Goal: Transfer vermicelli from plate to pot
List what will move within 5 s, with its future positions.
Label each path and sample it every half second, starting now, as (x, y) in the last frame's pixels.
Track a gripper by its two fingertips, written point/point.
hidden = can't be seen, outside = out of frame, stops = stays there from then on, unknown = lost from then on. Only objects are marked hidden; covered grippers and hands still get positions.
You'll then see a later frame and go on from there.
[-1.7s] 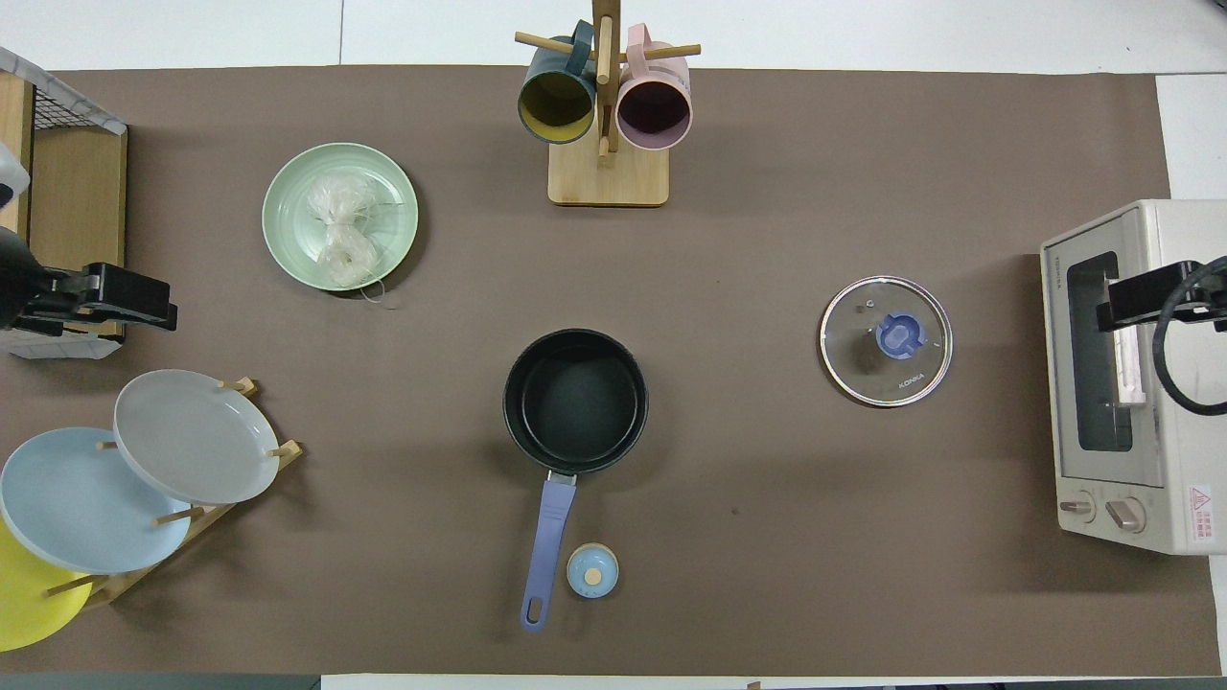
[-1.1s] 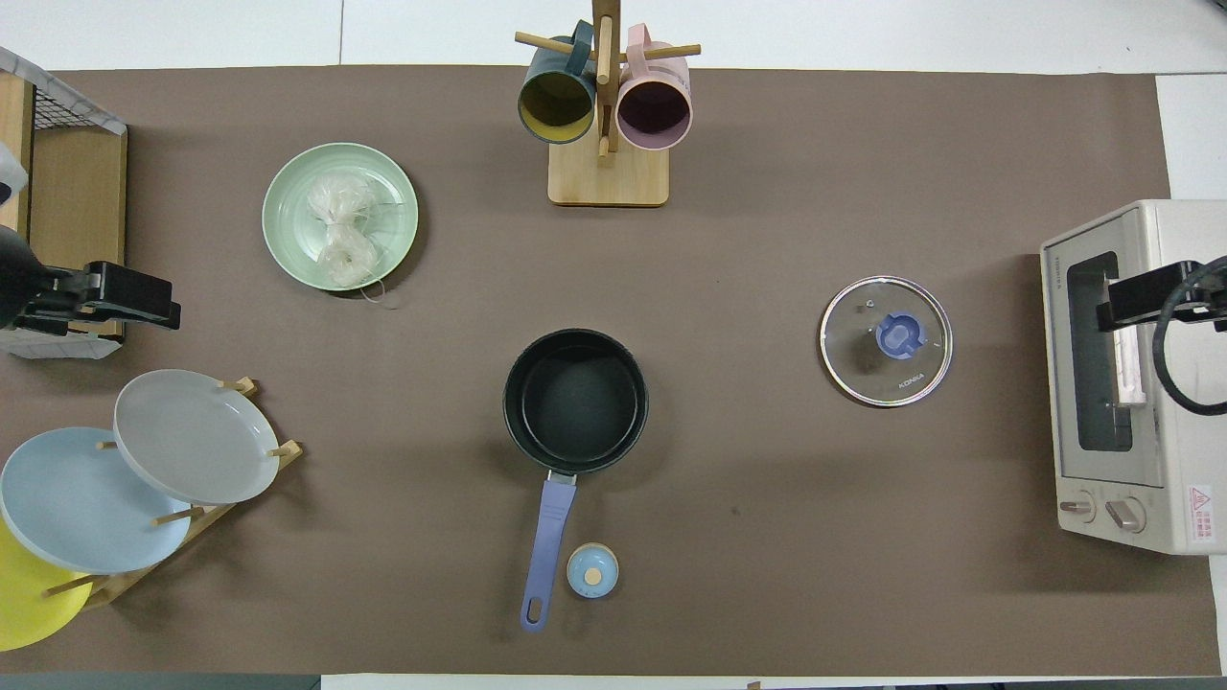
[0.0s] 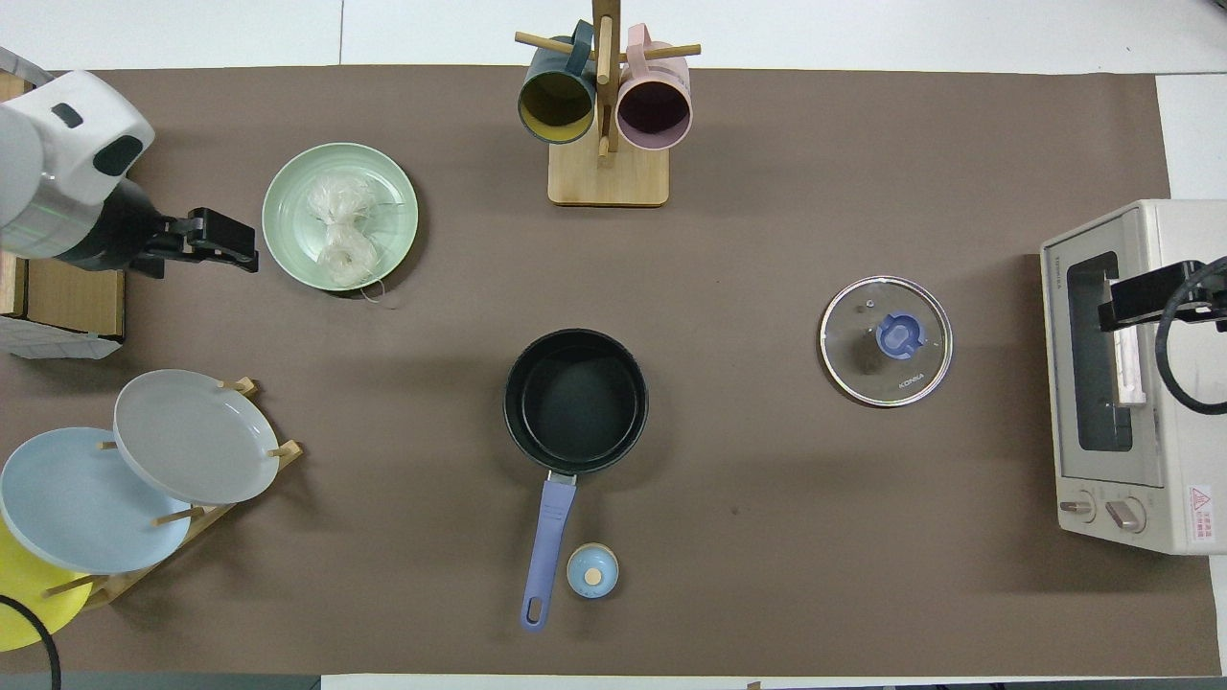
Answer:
white vermicelli bundle: (345, 228) (345, 228) (345, 228) (345, 228) (335, 222) (324, 228) (384, 287) (570, 415) (591, 419) (586, 413) (577, 407)
robot's left gripper: (279, 243)/(197, 250) (351, 227)/(282, 231) (377, 237)/(312, 238) (371, 244)/(320, 244) (344, 228)/(324, 228) (317, 225)/(298, 230) (473, 341)/(451, 347) (580, 426)/(561, 430) (594, 422)/(576, 428) (594, 410)/(577, 414) (565, 353)/(496, 370)
robot's right gripper: (1220, 317)/(1110, 317) (1214, 317)/(1105, 317) (1078, 279)/(987, 285) (977, 273)/(902, 282) (918, 295)/(852, 306) (912, 309)/(847, 322) (929, 315)/(866, 330) (929, 322)/(867, 337) (925, 327)/(868, 342) stops

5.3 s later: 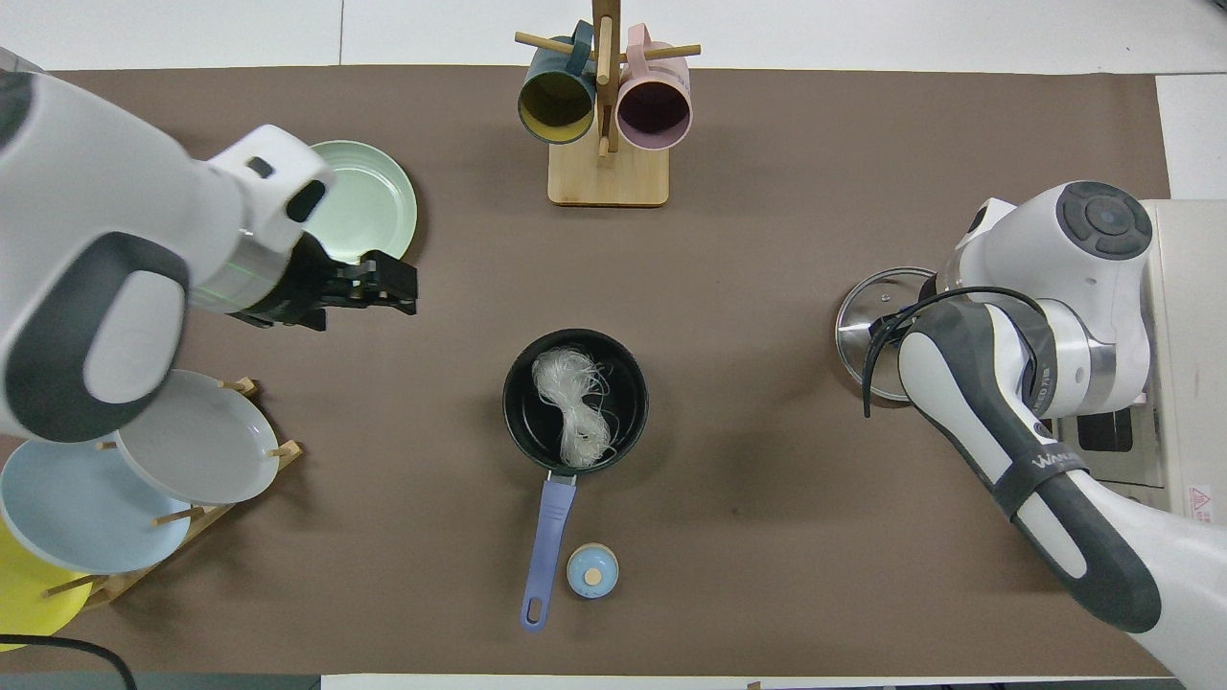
glass lid with blue knob: (899, 335) (900, 319) (784, 318) (638, 356) (597, 393) (589, 410) (583, 411) (574, 419) (566, 427) (568, 422) (579, 409)
robot's left gripper: (415, 301)/(333, 317) (258, 313)/(165, 323) (227, 315)/(131, 324) (173, 304)/(67, 316) (189, 305)/(85, 316) (192, 305)/(87, 315) (193, 306)/(88, 315) (188, 305)/(83, 315) stops
robot's right gripper: (923, 325)/(881, 338) (934, 304)/(889, 317) (781, 309)/(728, 312) (644, 366)/(590, 364) (603, 403)/(552, 399) (600, 413)/(551, 405) (599, 413)/(551, 402) (597, 415)/(550, 404) (579, 429)/(532, 420) (585, 421)/(538, 414) (594, 405)/(548, 399)

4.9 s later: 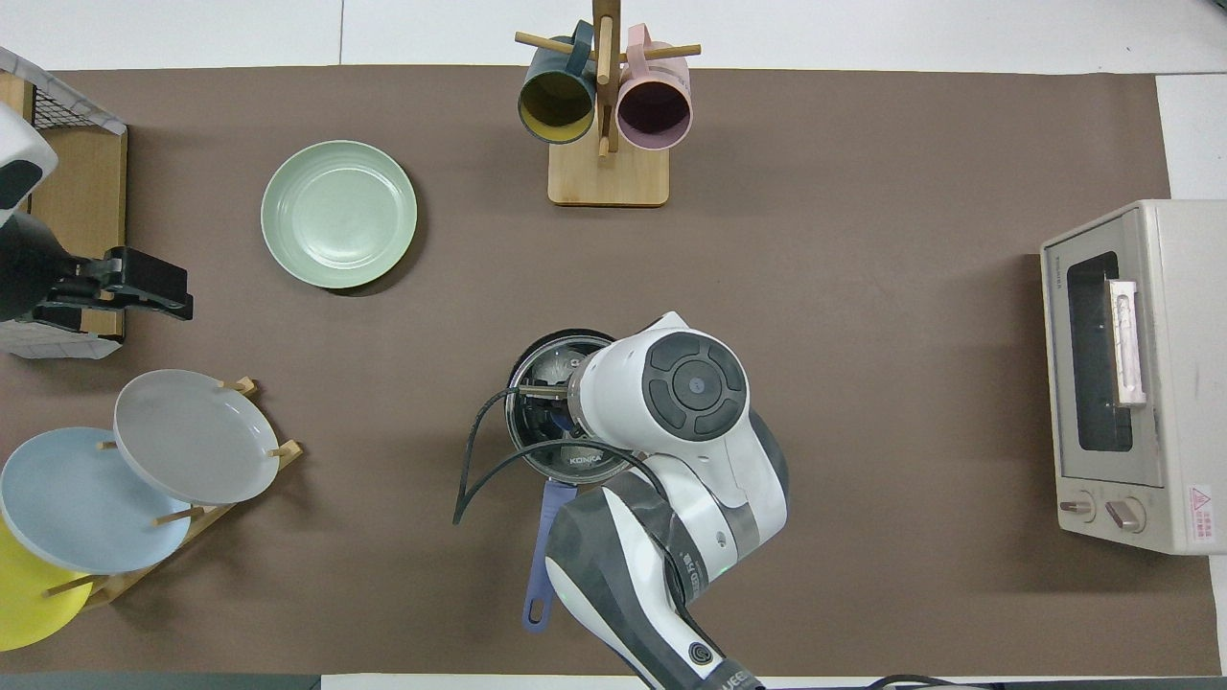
robot's right gripper: (594, 406)/(548, 400) (593, 401)/(546, 395) (592, 397)/(542, 390) (618, 386)/(543, 377) (739, 327)/(652, 321) (1026, 314)/(928, 309) (1066, 324)/(963, 330) (1108, 323)/(1006, 328) (1149, 317)/(1044, 318) stops

